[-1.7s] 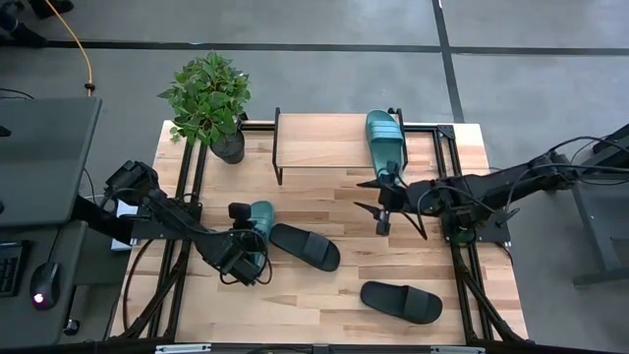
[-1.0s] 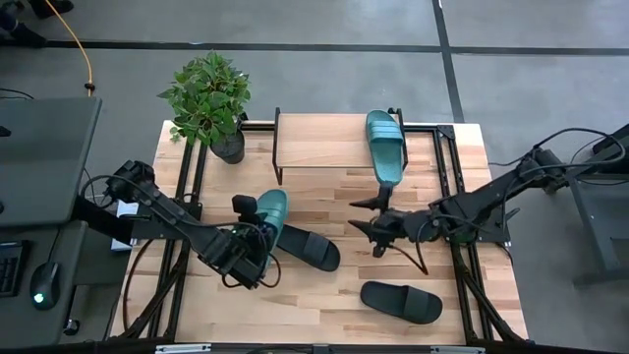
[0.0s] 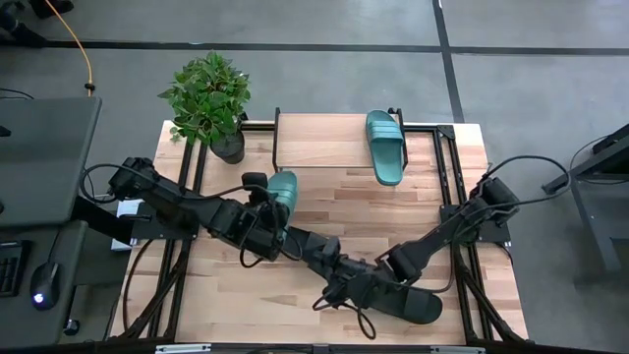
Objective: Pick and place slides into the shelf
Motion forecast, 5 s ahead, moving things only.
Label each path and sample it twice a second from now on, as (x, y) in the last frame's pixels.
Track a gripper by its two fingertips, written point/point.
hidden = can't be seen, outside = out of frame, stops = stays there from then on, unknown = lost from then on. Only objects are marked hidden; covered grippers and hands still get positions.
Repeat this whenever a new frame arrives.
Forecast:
teal slide sandal: (278, 212) (294, 219) (298, 223) (299, 224) (300, 224) (302, 224) (303, 225) (304, 222) (303, 216) (302, 212) (302, 205)
robot's left gripper: (277, 194)/(277, 196) (296, 200)/(296, 202) (300, 199)/(301, 202) (300, 201)/(301, 203) (302, 201)/(302, 204) (306, 202)/(306, 204) (306, 201)/(307, 204) (307, 194)/(308, 196) (305, 187)/(305, 190) (304, 183)/(304, 185) (300, 171)/(301, 173)
robot's right gripper: (308, 266)/(303, 253) (303, 269)/(298, 255) (302, 268)/(297, 254) (301, 268)/(296, 254) (298, 264)/(293, 249) (294, 263)/(289, 247) (287, 260)/(284, 245) (288, 260)/(285, 246) (288, 260)/(286, 246) (289, 260)/(286, 245) (286, 271)/(285, 265)

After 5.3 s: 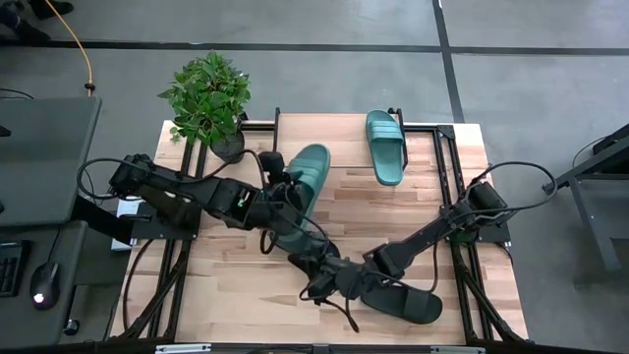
teal slide sandal: (302, 198) (301, 204) (302, 207) (304, 211) (306, 215) (305, 214) (304, 213) (302, 212) (302, 216) (301, 218) (303, 201)
robot's left gripper: (302, 174)/(302, 176) (300, 181)/(301, 183) (302, 188)/(303, 190) (302, 188)/(303, 191) (306, 193)/(306, 196) (307, 195)/(307, 197) (308, 196)/(308, 198) (307, 196)/(308, 199) (305, 186)/(306, 195) (291, 167)/(295, 184) (273, 164)/(277, 181)
robot's right gripper: (288, 257)/(288, 256) (289, 262)/(288, 250) (289, 264)/(287, 250) (288, 268)/(286, 255) (286, 266)/(284, 253) (286, 258)/(283, 244) (286, 250)/(285, 240) (286, 246)/(286, 243) (286, 246)/(286, 242) (287, 246)/(286, 243) (295, 221)/(295, 216)

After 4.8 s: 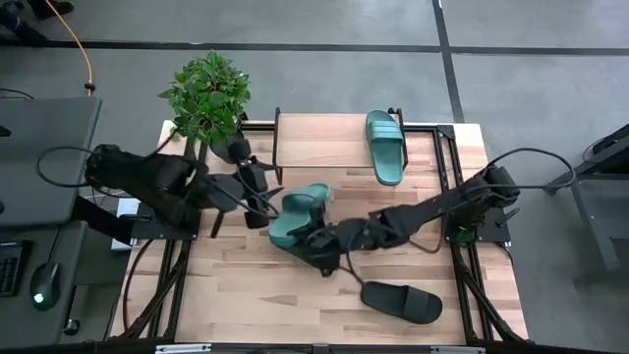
teal slide sandal: (299, 214) (311, 181) (322, 148) (334, 114) (336, 121) (339, 128) (347, 133) (353, 137) (353, 135) (359, 132) (364, 131)
teal slide sandal: (385, 148) (385, 148) (385, 148) (385, 148) (385, 148) (386, 148) (388, 149) (389, 149) (389, 146) (394, 144) (397, 142)
wooden shelf with black frame: (339, 143) (339, 143) (339, 143) (339, 143) (339, 143) (339, 143) (341, 143) (343, 143) (344, 140) (350, 138) (354, 138)
robot's right gripper: (289, 238)/(288, 234) (313, 191)/(312, 186) (324, 146)/(323, 142) (333, 122)/(333, 118) (336, 131)/(335, 128) (337, 141)/(337, 138) (350, 147)/(349, 144) (354, 158)/(353, 155) (352, 161)/(351, 158) (360, 155)/(360, 152) (364, 160)/(363, 151)

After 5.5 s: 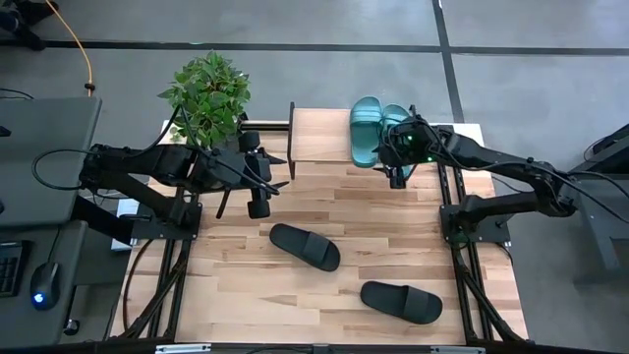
robot's left gripper: (287, 163)/(289, 180) (287, 163)/(289, 181) (287, 173)/(288, 190) (291, 183)/(293, 198) (292, 184)/(294, 199) (292, 184)/(294, 199) (292, 184)/(294, 199) (292, 184)/(294, 199) (292, 184)/(294, 199) (291, 185)/(292, 200) (289, 189)/(291, 204)
robot's right gripper: (372, 169)/(371, 153) (372, 165)/(373, 149) (366, 163)/(370, 147) (349, 162)/(354, 147) (348, 155)/(353, 140) (353, 157)/(359, 142) (366, 150)/(373, 136) (373, 143)/(382, 131) (354, 159)/(361, 144) (349, 180)/(353, 163) (347, 206)/(347, 188)

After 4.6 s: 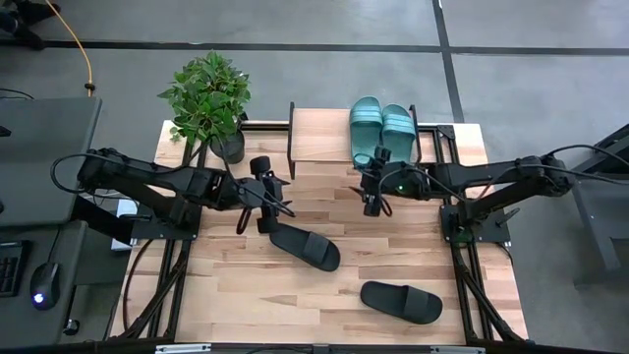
robot's left gripper: (290, 185)/(292, 200) (289, 189)/(291, 204) (280, 191)/(280, 206) (271, 192)/(271, 207) (271, 193)/(271, 208) (271, 193)/(271, 207) (271, 193)/(271, 208) (271, 193)/(271, 208) (271, 193)/(271, 208) (271, 193)/(271, 208) (271, 200)/(269, 214)
robot's right gripper: (348, 187)/(352, 170) (346, 209)/(346, 192) (334, 227)/(332, 210) (326, 239)/(324, 224) (325, 253)/(323, 238) (328, 255)/(326, 242) (327, 252)/(324, 240) (321, 251)/(319, 238) (320, 249)/(319, 242) (318, 246)/(318, 245) (311, 248)/(311, 247)

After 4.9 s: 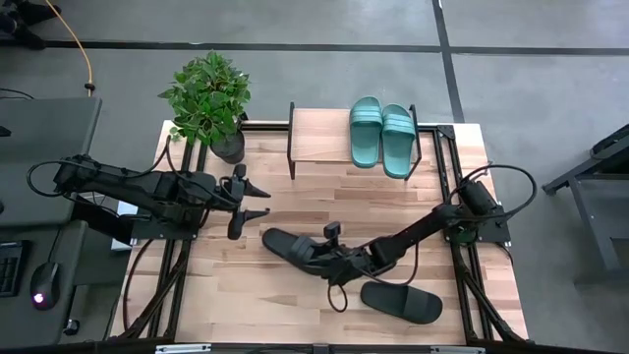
black slide sandal: (298, 252) (298, 252) (296, 253) (288, 246) (281, 240) (273, 234) (269, 233) (266, 231) stops
robot's left gripper: (271, 198)/(270, 212) (270, 209)/(266, 224) (260, 206)/(256, 222) (255, 206)/(249, 222) (254, 213)/(247, 229) (253, 216)/(245, 233) (250, 219)/(241, 236) (247, 221)/(238, 238) (247, 221)/(238, 238) (249, 219)/(242, 233) (249, 222)/(246, 227)
robot's right gripper: (311, 248)/(311, 248) (312, 247)/(312, 247) (315, 242)/(315, 242) (317, 250)/(317, 250) (306, 227)/(306, 227) (301, 217)/(301, 217) (296, 218)/(296, 218) (294, 214)/(294, 214) stops

